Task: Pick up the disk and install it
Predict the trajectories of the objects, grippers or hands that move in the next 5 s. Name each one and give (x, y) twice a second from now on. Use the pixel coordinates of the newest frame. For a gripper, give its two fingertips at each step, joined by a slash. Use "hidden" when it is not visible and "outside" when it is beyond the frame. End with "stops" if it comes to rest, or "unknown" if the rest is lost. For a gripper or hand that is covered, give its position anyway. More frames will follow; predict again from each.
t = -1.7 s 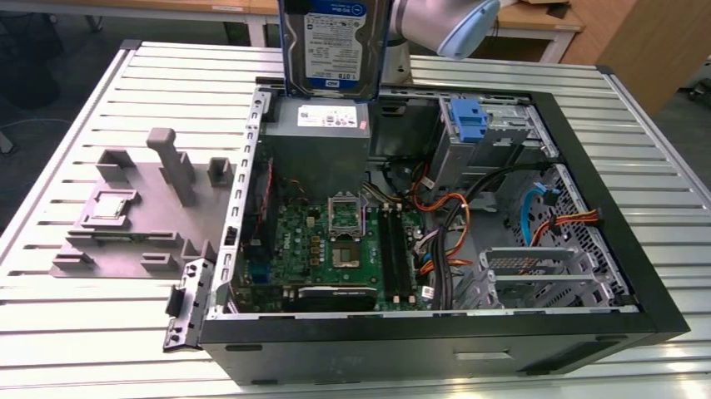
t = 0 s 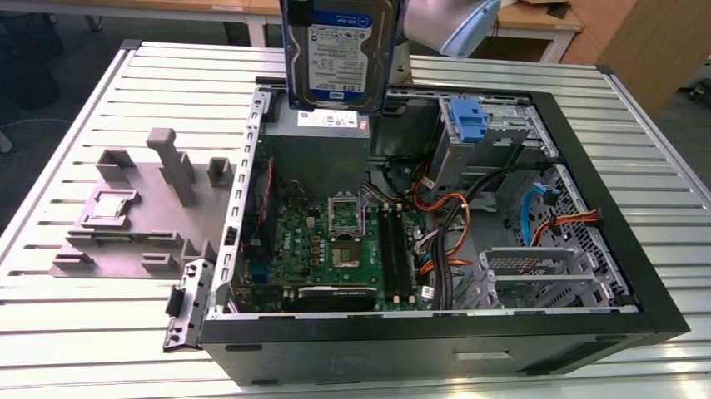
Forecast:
hard disk in blue caddy: (340, 49) (349, 50) (357, 52) (362, 53) (364, 55) (367, 57) (372, 59) (375, 60) (376, 62) stops
black Robotiq gripper: (301, 25)/(303, 18) (311, 26)/(313, 18) (319, 27)/(320, 19) (324, 29)/(326, 21) (326, 32)/(327, 24) (329, 34)/(330, 26) (334, 35)/(336, 28) (338, 36)/(339, 28) (339, 38)/(340, 30) (339, 40)/(340, 32) (340, 44)/(342, 36)

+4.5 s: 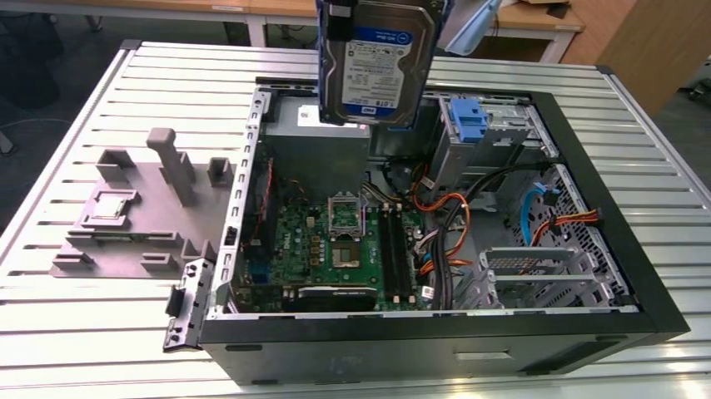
hard disk in blue caddy: (377, 63) (378, 66) (384, 69) (391, 70) (393, 72) (393, 74) (394, 75) (394, 76) (394, 77) (395, 80) (396, 84)
black Robotiq gripper: (339, 40)/(340, 32) (340, 44)/(342, 36) (347, 46)/(347, 39) (355, 48)/(355, 40) (356, 50)/(356, 42) (357, 52)/(357, 44) (357, 53)/(357, 45) (357, 54)/(357, 46) (358, 55)/(358, 47) (358, 58)/(358, 50) (358, 61)/(358, 54)

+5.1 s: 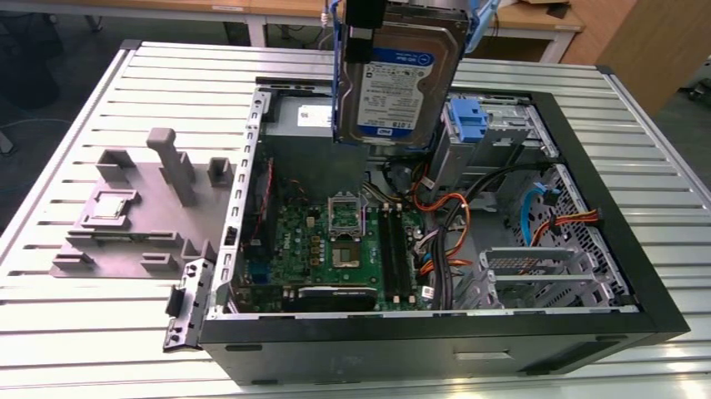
hard disk in blue caddy: (397, 84) (397, 86) (398, 88) (398, 89) (398, 92) (399, 94) (400, 96) (401, 99) (402, 103) (407, 104) (412, 107)
black Robotiq gripper: (358, 62)/(358, 54) (358, 64)/(358, 56) (358, 66)/(358, 58) (358, 66)/(358, 59) (358, 69)/(358, 61) (358, 71)/(358, 63) (359, 74)/(359, 66) (359, 78)/(359, 70) (360, 82)/(360, 73) (366, 83)/(366, 75) (371, 86)/(370, 77)

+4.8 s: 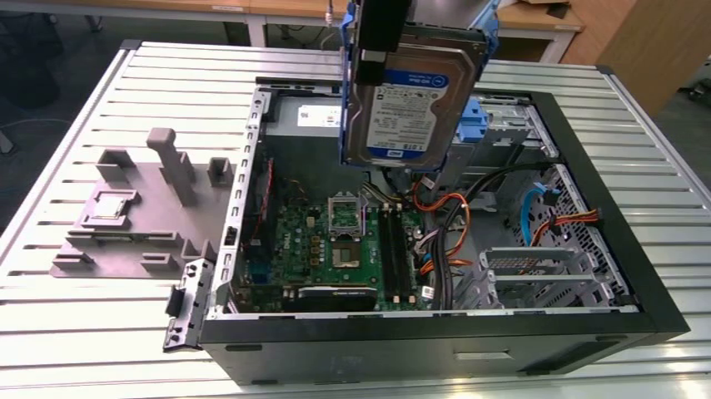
hard disk in blue caddy: (410, 105) (414, 110) (418, 114) (422, 119) (428, 125) (434, 132) (440, 139) (446, 146) (451, 149) (458, 153) (462, 157)
black Robotiq gripper: (369, 84)/(369, 75) (373, 89)/(373, 80) (377, 94)/(376, 85) (381, 99)/(380, 90) (387, 106)/(385, 97) (392, 114)/(391, 105) (398, 122)/(396, 112) (403, 130)/(401, 120) (410, 132)/(408, 122) (416, 137)/(414, 127) (420, 142)/(418, 132)

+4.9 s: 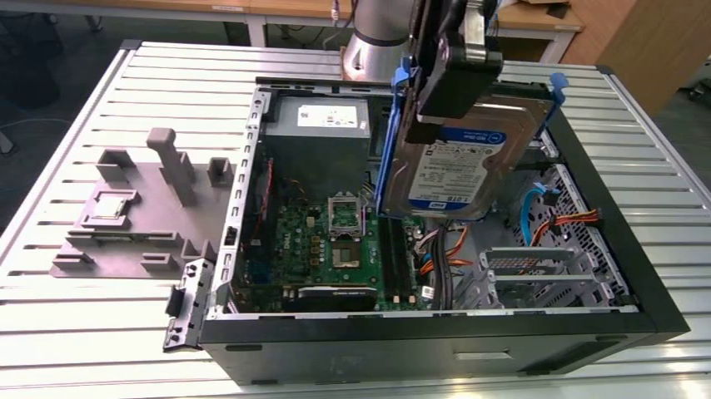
hard disk in blue caddy: (462, 157) (469, 161) (478, 165) (487, 168) (494, 171) (498, 172) (499, 172) (501, 174) (508, 177) (513, 180) (522, 183)
black Robotiq gripper: (420, 142)/(418, 132) (428, 146)/(426, 136) (438, 150)/(436, 140) (449, 154)/(446, 144) (456, 156)/(452, 146) (460, 157)/(457, 147) (461, 158)/(458, 148) (465, 159)/(461, 149) (472, 163)/(469, 154) (477, 168)/(474, 158) (488, 172)/(484, 162)

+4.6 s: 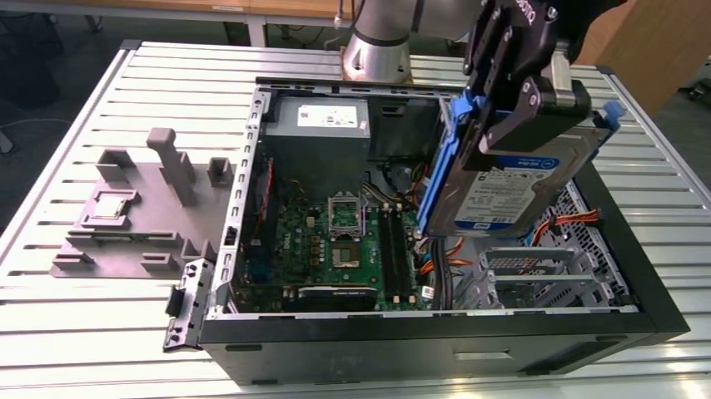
hard disk in blue caddy: (513, 181) (524, 183) (534, 185) (539, 187) (544, 189) (551, 190) (563, 191) (570, 192) (577, 195) (583, 202) (589, 208)
black Robotiq gripper: (478, 170)/(474, 160) (490, 173)/(486, 163) (501, 175)/(497, 165) (508, 178)/(504, 168) (514, 180)/(510, 170) (521, 181)/(517, 171) (535, 183)/(531, 173) (544, 185)/(539, 175) (553, 189)/(547, 179) (559, 196)/(554, 185) (566, 202)/(561, 191)

